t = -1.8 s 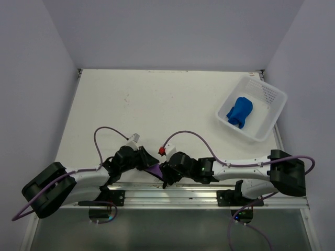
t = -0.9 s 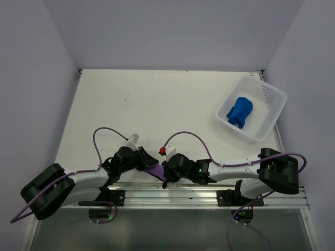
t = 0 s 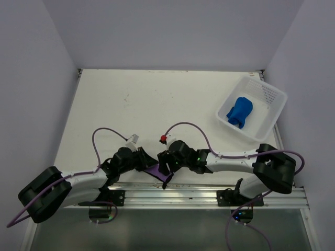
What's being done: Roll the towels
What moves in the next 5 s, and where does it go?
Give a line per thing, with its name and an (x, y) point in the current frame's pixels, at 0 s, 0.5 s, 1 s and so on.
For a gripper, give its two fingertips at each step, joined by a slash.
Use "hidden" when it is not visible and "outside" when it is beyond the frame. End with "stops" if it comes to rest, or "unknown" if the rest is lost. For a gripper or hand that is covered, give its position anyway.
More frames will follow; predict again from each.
purple towel: (159, 172) (159, 172) (159, 172) (159, 171) (159, 171) (160, 168) (160, 167) (162, 167) (163, 169) (165, 169) (171, 148)
robot's left gripper: (156, 162)/(158, 161) (156, 162)/(158, 162) (156, 162)/(158, 162) (155, 162)/(157, 161) (152, 155)/(155, 154) (155, 154)/(157, 153) (157, 159)/(160, 158) (157, 159)/(160, 158) (157, 159)/(159, 158) (148, 136)/(151, 135) (136, 128)/(139, 127)
robot's right gripper: (159, 170)/(167, 164) (156, 176)/(164, 170) (158, 176)/(162, 172) (159, 177)/(161, 175) (164, 176)/(167, 173) (164, 170)/(168, 166) (163, 173)/(169, 166) (166, 171)/(174, 165) (166, 172)/(169, 170) (169, 173)/(172, 171) (175, 159)/(178, 157)

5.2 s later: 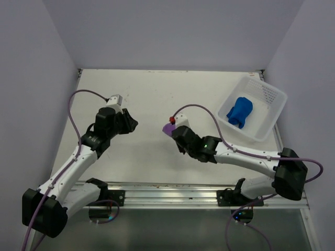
purple towel: (174, 135) (230, 94) (260, 116) (259, 122) (256, 123) (255, 123) (255, 122) (254, 124) (254, 123) (255, 121) (257, 120)
robot's left gripper: (132, 123)/(137, 122) (128, 122)/(133, 122) (129, 123)/(134, 123) (130, 124)/(135, 124) (130, 125)/(136, 125) (130, 125)/(136, 125) (131, 125)/(136, 125) (131, 125)/(137, 125) (131, 125)/(137, 125) (125, 120)/(131, 120) (115, 116)/(122, 116)
robot's right gripper: (179, 141)/(182, 139) (227, 103)/(231, 104) (261, 116)/(264, 118) (258, 123)/(261, 125) (253, 126)/(256, 128) (253, 124)/(258, 127) (253, 120)/(260, 125) (251, 119)/(261, 126) (252, 106)/(267, 116) (223, 92)/(241, 96) (203, 115)/(220, 114)

